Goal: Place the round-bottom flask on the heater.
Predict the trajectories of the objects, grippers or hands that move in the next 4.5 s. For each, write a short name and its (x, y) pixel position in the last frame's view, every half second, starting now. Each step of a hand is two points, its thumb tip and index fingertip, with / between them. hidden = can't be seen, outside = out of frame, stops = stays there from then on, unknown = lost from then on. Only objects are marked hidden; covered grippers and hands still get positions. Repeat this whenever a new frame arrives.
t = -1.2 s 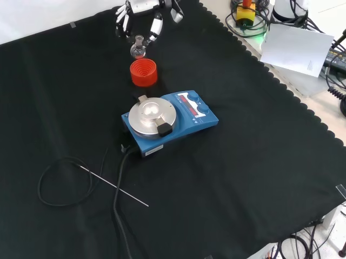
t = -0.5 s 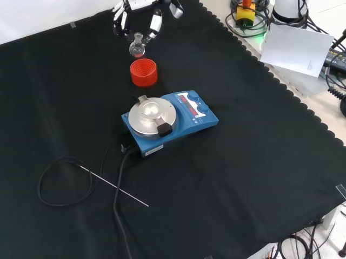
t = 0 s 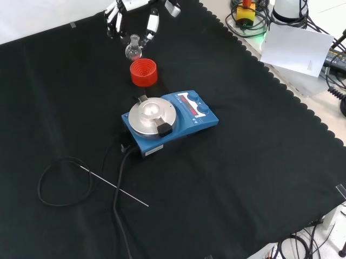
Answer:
round-bottom glass flask: (134, 49) (141, 64) (143, 77) (147, 92) (150, 99) (151, 102) (152, 105) (152, 106) (151, 105) (150, 105)
five-fingered robot hand: (141, 44)/(127, 42) (150, 58)/(134, 57) (152, 71)/(137, 70) (156, 86)/(140, 87) (159, 93)/(142, 94) (160, 96)/(144, 97) (162, 98)/(146, 100) (162, 99)/(144, 101) (160, 97)/(138, 99) (158, 95)/(132, 98)

